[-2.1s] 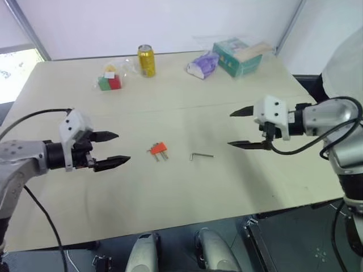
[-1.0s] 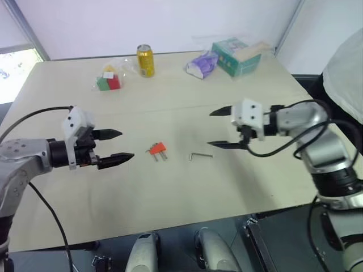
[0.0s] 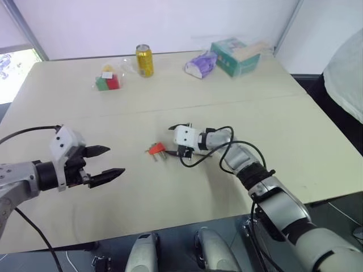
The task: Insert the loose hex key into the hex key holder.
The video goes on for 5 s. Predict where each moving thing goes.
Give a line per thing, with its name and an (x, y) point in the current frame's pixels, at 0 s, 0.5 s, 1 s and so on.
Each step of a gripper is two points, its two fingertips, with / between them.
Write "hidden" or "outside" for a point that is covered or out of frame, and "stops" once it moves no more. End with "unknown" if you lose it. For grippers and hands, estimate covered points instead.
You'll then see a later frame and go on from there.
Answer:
orange hex key holder: (157, 149) (149, 152) (149, 151) (148, 150) (147, 148) (147, 148) (147, 148) (147, 148) (145, 149) (142, 150) (142, 150)
left gripper: (111, 148)/(125, 169) (111, 148)/(126, 168) (110, 147)/(126, 167) (114, 142)/(129, 161) (116, 139)/(131, 157) (110, 143)/(126, 161) (108, 144)/(125, 162) (109, 142)/(125, 160) (106, 142)/(123, 160) (100, 146)/(117, 163) (96, 152)/(112, 167)
right gripper: (168, 129)/(164, 151) (155, 137)/(151, 160) (153, 142)/(151, 158) (162, 142)/(161, 148) (169, 136)/(169, 139) (164, 129)/(161, 139) (162, 137)/(160, 146) (160, 129)/(156, 151) (155, 132)/(151, 154) (150, 136)/(146, 157) (149, 140)/(145, 157)

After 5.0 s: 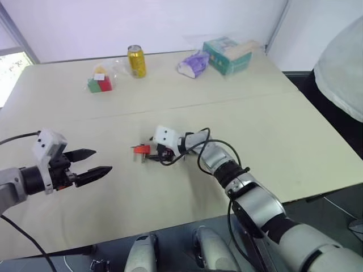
orange hex key holder: (142, 150) (143, 137) (148, 120) (148, 107) (148, 109) (148, 109) (147, 113) (145, 119) (143, 119) stops
metal hex key: (197, 154) (197, 154) (197, 154) (197, 154) (197, 154) (197, 154) (197, 154) (197, 154) (197, 150) (196, 138) (195, 126)
left gripper: (96, 152)/(112, 167) (101, 143)/(117, 159) (112, 127)/(128, 144) (136, 100)/(148, 118) (145, 103)/(155, 116) (147, 106)/(155, 113) (147, 110)/(153, 115) (144, 116)/(150, 121) (142, 117)/(148, 122) stops
right gripper: (149, 140)/(145, 157) (149, 131)/(148, 142) (154, 113)/(154, 124) (155, 99)/(158, 111) (155, 101)/(158, 114) (155, 101)/(158, 114) (169, 113)/(171, 129) (190, 134)/(193, 155) (195, 142)/(197, 161) (190, 132)/(191, 144) (186, 123)/(185, 126)

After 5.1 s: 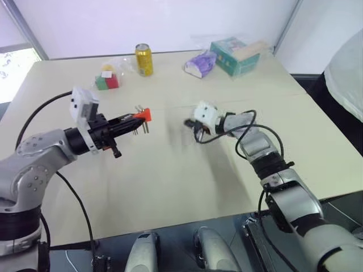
orange hex key holder: (141, 117) (148, 103) (153, 95) (156, 93) (157, 92) (158, 93) (158, 92) (158, 91) (157, 90) stops
metal hex key: (195, 124) (189, 47) (167, 51) (159, 60) (158, 66) (160, 65) (164, 61) (159, 54) (157, 59) (159, 61) (160, 67)
left gripper: (140, 114)/(146, 120) (147, 101)/(153, 104) (152, 94)/(157, 98) (154, 91)/(159, 96) (155, 91)/(160, 96) (155, 91)/(161, 96) (155, 90)/(161, 95) (155, 90)/(161, 94) stops
right gripper: (185, 121)/(184, 123) (191, 38)/(187, 40) (167, 30)/(162, 31) (158, 40)/(153, 42) (156, 46)/(151, 48) (159, 46)/(155, 48) (163, 42)/(158, 44) (157, 32)/(152, 34) (155, 38)/(150, 40) (156, 40)/(151, 43) (157, 43)/(150, 47)

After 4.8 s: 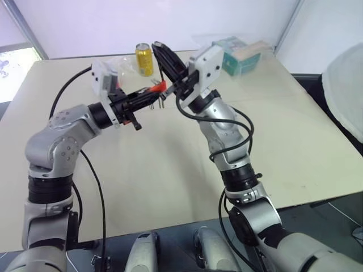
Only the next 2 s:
orange hex key holder: (157, 90) (157, 87) (156, 84) (170, 100) (206, 135)
metal hex key: (159, 62) (162, 75) (164, 87) (176, 103) (211, 139)
left gripper: (155, 88)/(161, 94) (154, 85)/(160, 90) (153, 82)/(159, 87) (167, 99)/(173, 101) (204, 133)/(209, 136)
right gripper: (156, 42)/(151, 44) (159, 45)/(149, 52) (162, 48)/(146, 60) (225, 92)/(204, 109) (246, 99)/(222, 117)

